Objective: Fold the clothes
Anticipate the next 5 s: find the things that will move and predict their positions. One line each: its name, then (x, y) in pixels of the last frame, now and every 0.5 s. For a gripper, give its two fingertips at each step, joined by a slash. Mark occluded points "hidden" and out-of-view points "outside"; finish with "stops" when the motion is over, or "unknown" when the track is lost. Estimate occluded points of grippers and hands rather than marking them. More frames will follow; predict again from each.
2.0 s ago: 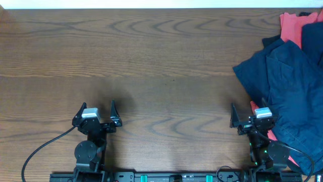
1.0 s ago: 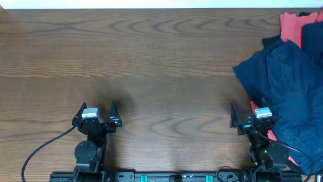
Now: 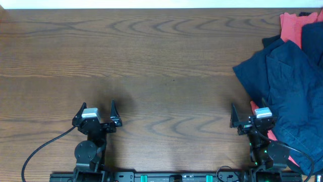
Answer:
dark blue shorts: (291, 97) (291, 97) (291, 97) (291, 97) (291, 97) (291, 96) (277, 92) (241, 96) (234, 96) stops
robot's left gripper: (88, 104)/(115, 105) (88, 104)/(115, 105) (92, 107)/(119, 110) (94, 106)/(119, 111) (96, 108)/(121, 113) (96, 108)/(121, 113) (96, 108)/(121, 113) (96, 108)/(121, 113) (115, 86)/(138, 91) (156, 82)/(175, 88) (167, 87)/(184, 94)
robot's right gripper: (233, 103)/(261, 99) (233, 103)/(261, 99) (235, 101)/(261, 102) (241, 84)/(267, 89) (272, 102)/(290, 116) (271, 111)/(271, 111) (242, 67)/(242, 67) (188, 98)/(193, 95) (223, 87)/(242, 88) (233, 95)/(253, 98) (233, 95)/(254, 98)

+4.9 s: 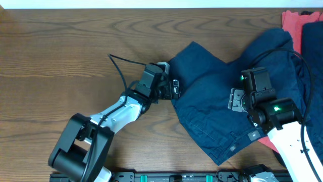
dark blue shorts: (234, 96) (234, 96) (224, 85) (214, 73) (205, 71) (150, 78) (131, 81) (130, 81) (129, 83) (127, 85) (143, 83)
robot's left gripper: (166, 86)/(184, 93) (174, 90)/(175, 90) (118, 29)/(135, 29) (128, 84)/(149, 84) (149, 104)/(154, 104) (76, 73)/(88, 68) (108, 124)/(128, 114) (123, 137)/(125, 136) (114, 139)/(114, 139) (113, 144)/(114, 143) (124, 133)/(125, 133)
robot's right gripper: (233, 95)/(254, 98) (233, 95)/(254, 98) (234, 96)/(254, 99) (234, 97)/(255, 100) (234, 99)/(255, 101) (234, 99)/(256, 102) (233, 99)/(257, 102) (225, 101)/(247, 104) (202, 110)/(216, 120) (194, 102)/(202, 112) (221, 106)/(221, 106)

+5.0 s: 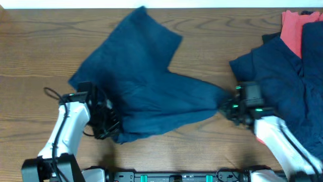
dark blue shorts: (143, 83) (170, 93) (176, 82) (162, 80) (157, 82) (160, 87) (162, 91) (165, 95) stops
robot's left gripper: (124, 133)/(125, 133) (136, 145)/(137, 145) (124, 103)/(125, 103) (111, 92)/(112, 92) (101, 85)/(106, 82) (124, 89)/(129, 88) (120, 95)/(125, 94) (116, 99)/(122, 98) (116, 99)/(122, 98) (116, 99)/(122, 98) (114, 97)/(123, 95)
robot's right gripper: (221, 106)/(221, 106) (255, 108)/(255, 108) (240, 52)/(240, 52) (201, 36)/(201, 36) (195, 55)/(213, 59) (202, 65)/(219, 71) (212, 87)/(212, 87) (226, 88)/(238, 94) (212, 75)/(228, 79) (208, 54)/(208, 54) (205, 55)/(214, 58)

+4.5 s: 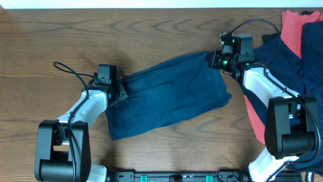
dark blue shorts: (167, 95) (166, 94) (166, 94) (166, 93) (164, 97) (150, 103) (146, 103) (151, 101) (166, 98) (173, 99) (175, 99)
robot's left gripper: (116, 99)/(122, 98) (114, 97)/(123, 95) (92, 107)/(114, 100) (111, 118)/(123, 113) (118, 121)/(119, 121) (112, 107)/(113, 107) (112, 94)/(113, 94) (118, 94)/(119, 94) (152, 86)/(153, 86) (176, 94)/(187, 98) (147, 78)/(159, 80)
robot's right gripper: (208, 54)/(208, 54) (205, 55)/(214, 58) (221, 59)/(234, 63) (201, 77)/(216, 76) (188, 87)/(196, 84) (149, 119)/(152, 116) (148, 120)/(156, 114) (192, 97)/(203, 95) (189, 105)/(198, 103) (191, 108)/(200, 106) (205, 78)/(216, 77)

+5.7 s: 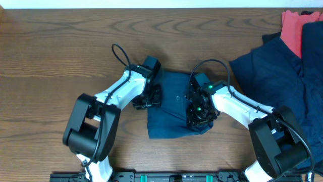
dark blue shorts: (178, 105) (180, 98) (181, 96) (179, 95) (154, 84) (70, 65) (65, 74) (62, 75) stops
robot's left gripper: (147, 111)/(157, 113) (140, 114)/(157, 115) (147, 74)/(166, 85) (163, 91)/(170, 96) (137, 76)/(137, 76) (55, 85)/(56, 83) (44, 88)/(62, 72) (106, 83)/(130, 87) (87, 97)/(118, 106) (75, 116)/(109, 126) (75, 117)/(109, 126)
robot's right gripper: (187, 123)/(196, 122) (195, 89)/(209, 88) (203, 76)/(225, 74) (206, 81)/(229, 79) (207, 84)/(230, 82) (207, 84)/(230, 82) (210, 78)/(234, 78) (229, 67)/(255, 70) (253, 77)/(283, 83) (259, 118)/(290, 125) (256, 127)/(287, 134)

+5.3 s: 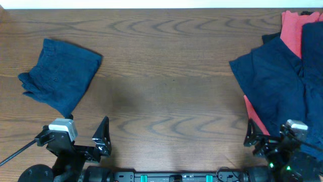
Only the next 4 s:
robot's left gripper: (75, 117)/(109, 126) (75, 116)/(110, 126) (75, 117)/(110, 126) (75, 116)/(110, 126) (73, 120)/(107, 125) (81, 105)/(110, 106) (86, 105)/(113, 105) stops
robot's right gripper: (252, 118)/(281, 124) (234, 102)/(261, 101) stops

